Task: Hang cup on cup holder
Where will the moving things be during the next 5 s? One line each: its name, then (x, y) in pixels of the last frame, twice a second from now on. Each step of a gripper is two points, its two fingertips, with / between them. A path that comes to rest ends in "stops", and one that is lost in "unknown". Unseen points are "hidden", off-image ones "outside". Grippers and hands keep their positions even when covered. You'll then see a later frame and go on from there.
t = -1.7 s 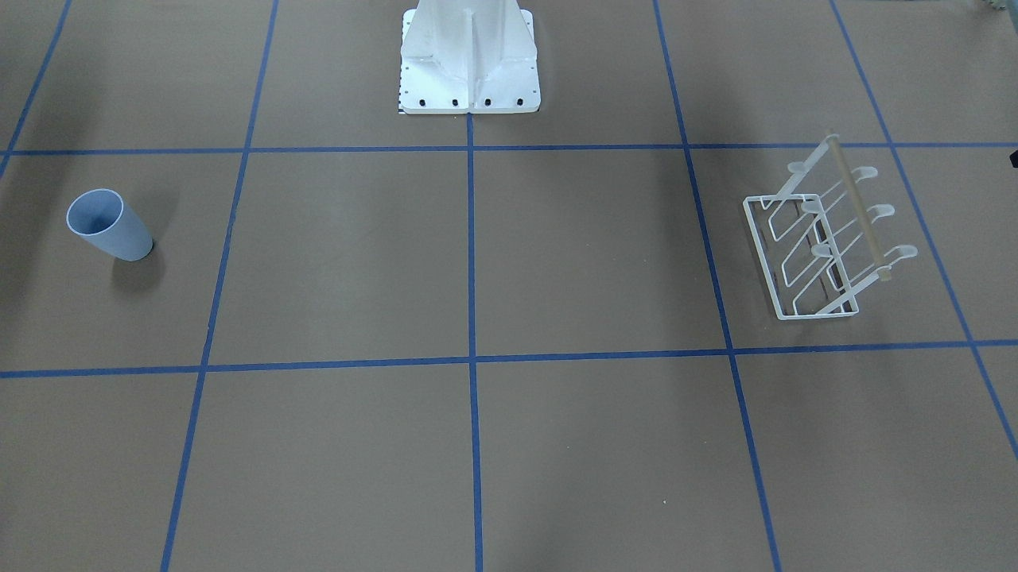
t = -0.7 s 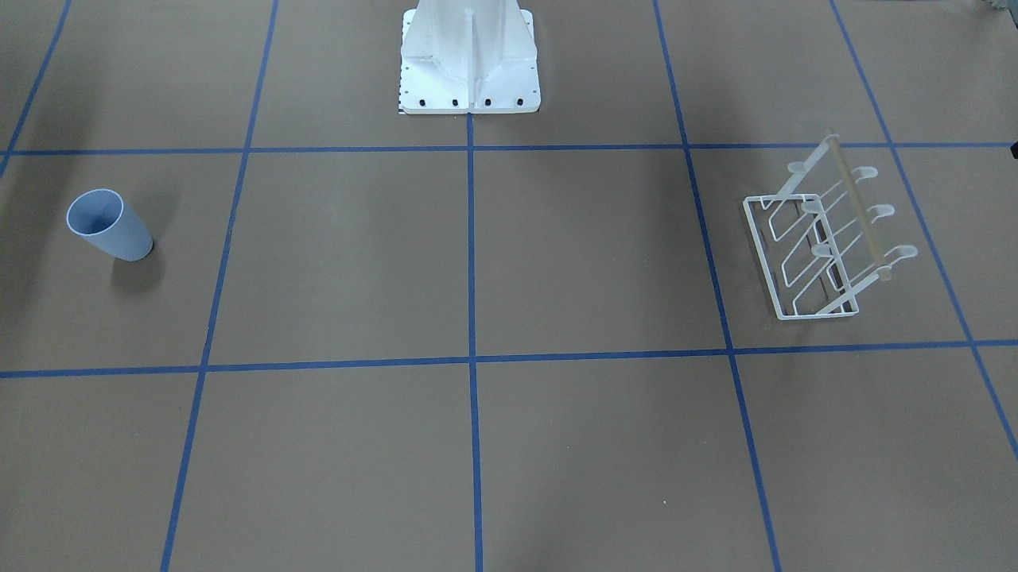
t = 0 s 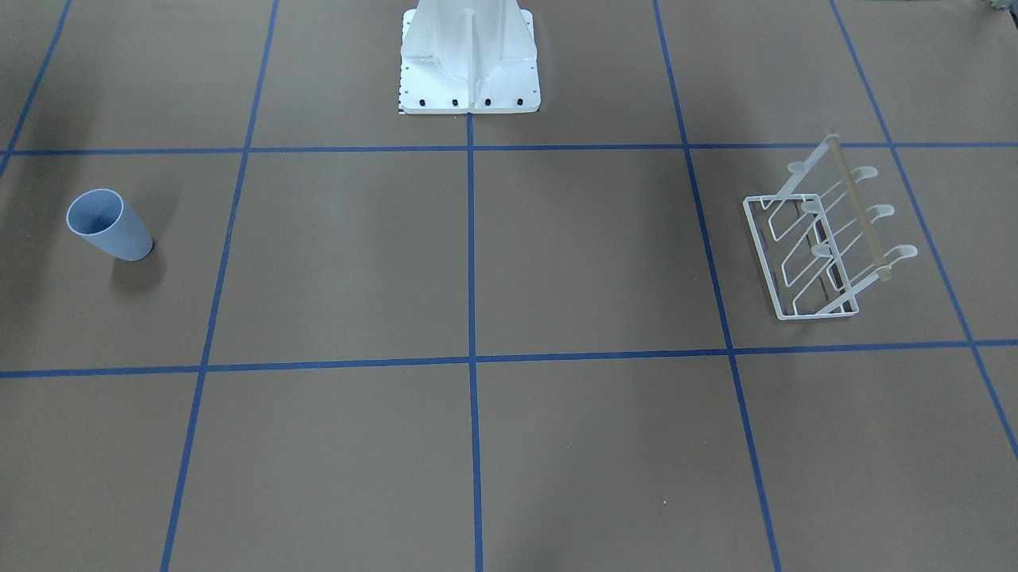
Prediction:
light blue cup: (110, 226) (110, 226) (110, 226) (111, 225) (113, 225) (116, 225) (134, 230) (167, 235) (230, 184) (294, 119) (358, 55)
robot's left gripper: outside outside outside outside outside outside outside outside outside/(968, 151) (855, 149)/(816, 99) (723, 72)/(692, 13)
robot's right gripper: outside outside (13, 206)/outside (68, 207)/(3, 222) (92, 215)/(43, 228) (85, 224)/(77, 227) (85, 225)/(82, 226) (127, 238)/(125, 239) (190, 204)/(188, 206) (250, 142)/(249, 145) (331, 80)/(330, 83)

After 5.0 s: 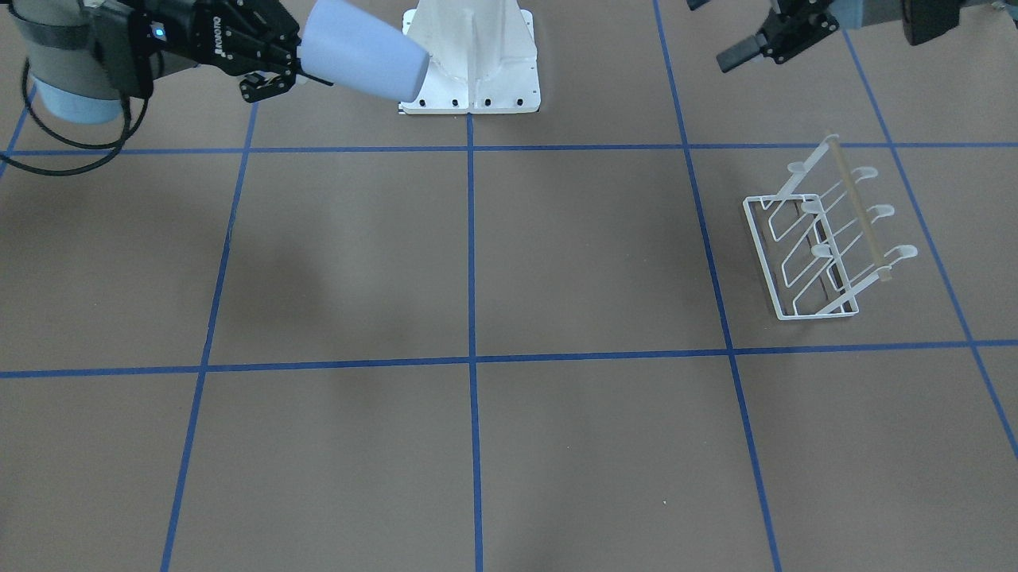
robot's left gripper: (713, 66)/(682, 6) (615, 8)/outside outside outside outside outside outside outside outside stops
robot's right gripper: (339, 75)/(338, 78) (421, 20)/(421, 24) outside outside outside outside outside outside outside outside outside/(450, 17)

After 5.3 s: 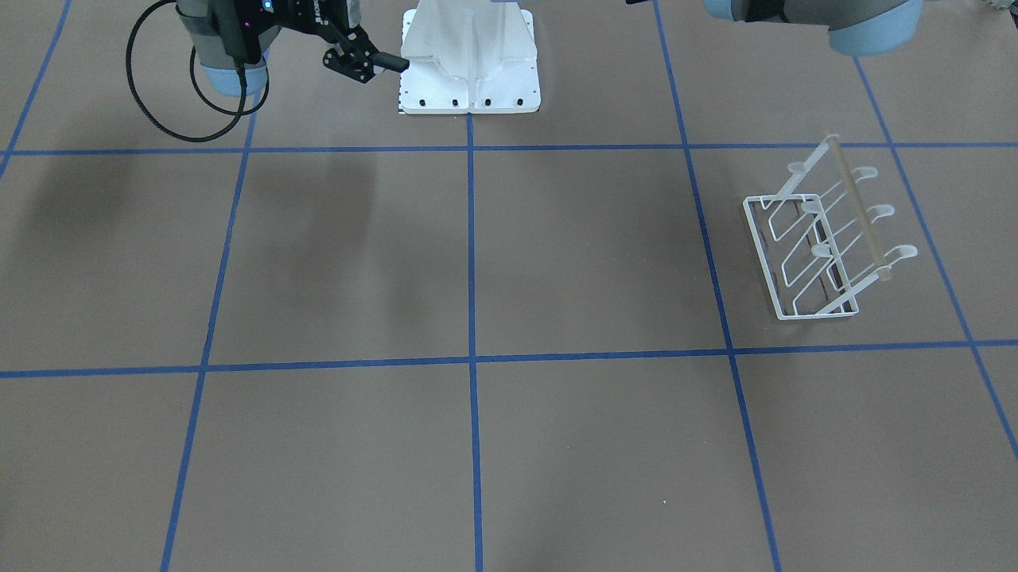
light blue cup: hidden (589, 15) (685, 82) (781, 149) (813, 179) (832, 202) (852, 225) (843, 238) (833, 250) (821, 258) (809, 265)
robot's left gripper: outside (621, 24)/outside (716, 96)/(688, 55) (824, 153)/(786, 121) (898, 186)/(848, 164) (914, 214)/(858, 204) (895, 220)/(841, 212) (875, 228)/(823, 221) (871, 245)/(820, 238) (853, 258)/(805, 251) (845, 261)/(798, 253)
robot's right gripper: outside/(406, 67) (346, 121)/(322, 178) (218, 233)/(173, 264) (67, 287)/outside outside outside stops

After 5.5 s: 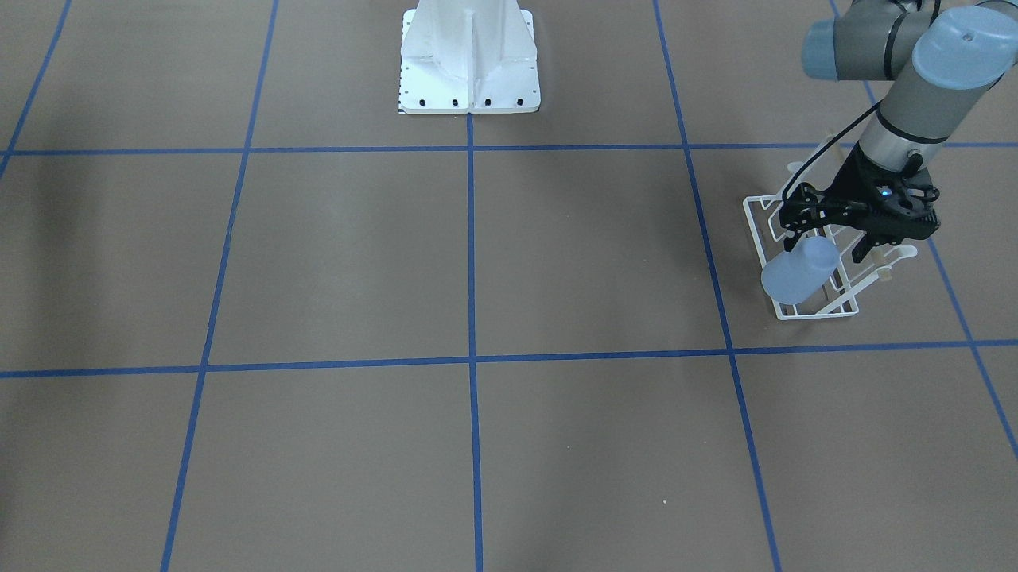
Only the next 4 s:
robot's left gripper: (851, 261)/(789, 250) (915, 257)/(846, 244) outside/(1015, 221) outside outside stops

